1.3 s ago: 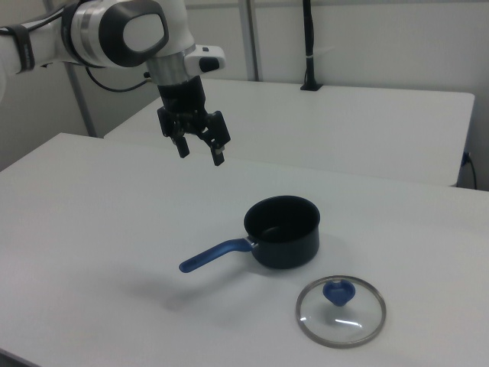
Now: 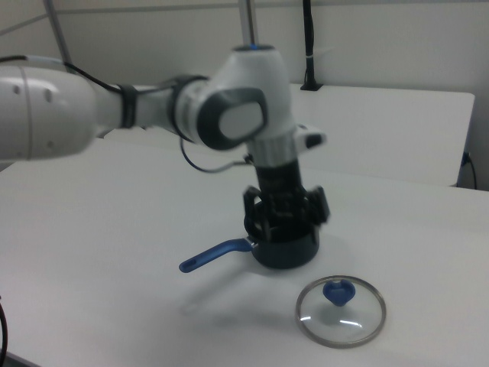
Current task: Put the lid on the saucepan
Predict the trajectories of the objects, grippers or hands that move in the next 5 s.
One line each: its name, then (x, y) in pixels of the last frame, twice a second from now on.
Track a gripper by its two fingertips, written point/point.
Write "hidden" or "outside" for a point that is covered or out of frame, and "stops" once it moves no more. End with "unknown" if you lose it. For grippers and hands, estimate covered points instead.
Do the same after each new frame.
glass lid with blue knob: (341, 310) (339, 308) (337, 306) (337, 288) (343, 238) (315, 213) (285, 204) (283, 208) (281, 213) (278, 216) (277, 215)
gripper: (312, 239)/(268, 237) (353, 288)/(309, 287) (354, 299)/(317, 298) (354, 293)/(325, 293) (369, 231)/(339, 234) (315, 190)/(291, 197) (300, 193)/(276, 201) (298, 204)/(274, 212) (297, 205)/(274, 212) (290, 205)/(266, 213) (287, 188)/(251, 196)

